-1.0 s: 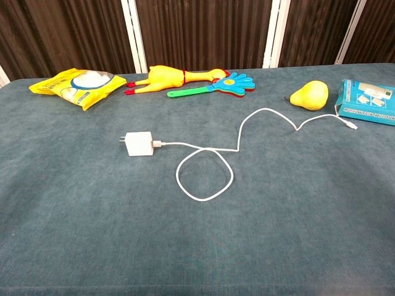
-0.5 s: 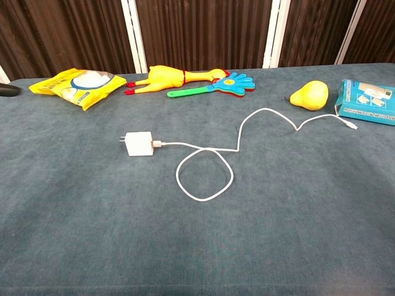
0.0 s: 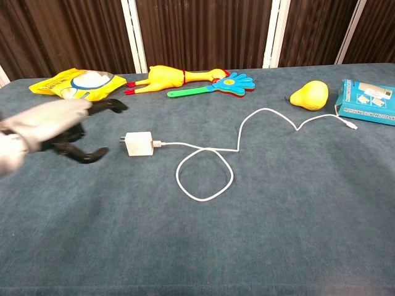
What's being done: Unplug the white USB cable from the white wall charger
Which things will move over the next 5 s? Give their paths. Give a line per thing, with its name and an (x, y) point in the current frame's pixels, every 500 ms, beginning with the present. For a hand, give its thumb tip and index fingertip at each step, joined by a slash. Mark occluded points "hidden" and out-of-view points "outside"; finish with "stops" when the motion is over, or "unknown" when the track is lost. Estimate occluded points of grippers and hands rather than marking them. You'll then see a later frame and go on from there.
white wall charger: (139, 144) (139, 144) (139, 144) (146, 141) (146, 135) (135, 127) (129, 120) (127, 120) (127, 121) (125, 120) (123, 118)
left robot hand: (107, 149)/(128, 109) (136, 150)/(146, 128) (137, 152)/(143, 134) (145, 149)/(147, 131) (146, 145)/(147, 123) (135, 139)/(136, 113) (128, 132)/(131, 106) (126, 133)/(129, 106) (125, 133)/(129, 106) (124, 131)/(128, 105) (123, 130)/(127, 103)
right robot hand: outside outside outside outside (394, 126)/(362, 56) (279, 122)/(261, 78) (176, 118)/(174, 97) (153, 118)/(155, 106) (150, 121)/(153, 111) (146, 122)/(151, 113) (143, 120)/(149, 112)

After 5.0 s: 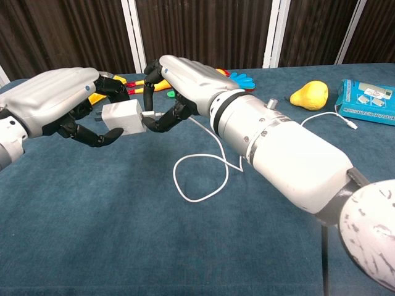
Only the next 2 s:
white wall charger: (123, 118) (122, 115) (113, 120) (103, 153) (106, 162)
white USB cable: (238, 149) (240, 148) (253, 149) (287, 151) (289, 148)
left robot hand: (123, 129)/(127, 103) (122, 128)/(126, 101) (111, 132)/(116, 107) (101, 162)/(106, 142) (102, 169)/(110, 150)
right robot hand: (143, 120)/(149, 112) (156, 115)/(162, 107) (209, 112)/(213, 105) (277, 131)/(276, 120) (280, 131)/(262, 99)

